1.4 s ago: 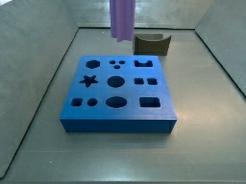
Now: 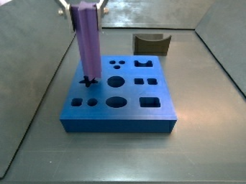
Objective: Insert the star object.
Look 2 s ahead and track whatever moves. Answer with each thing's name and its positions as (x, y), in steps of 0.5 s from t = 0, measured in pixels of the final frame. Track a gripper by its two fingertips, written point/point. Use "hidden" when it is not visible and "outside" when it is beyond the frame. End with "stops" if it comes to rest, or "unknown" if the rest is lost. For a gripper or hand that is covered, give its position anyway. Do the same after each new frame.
purple star peg: (88, 41) (84, 46) (82, 50) (88, 58) (91, 62)
robot gripper: (73, 31)/(100, 30) (69, 37)/(95, 35) (67, 43)/(93, 41) (75, 52)/(100, 50) (80, 58)/(104, 56)

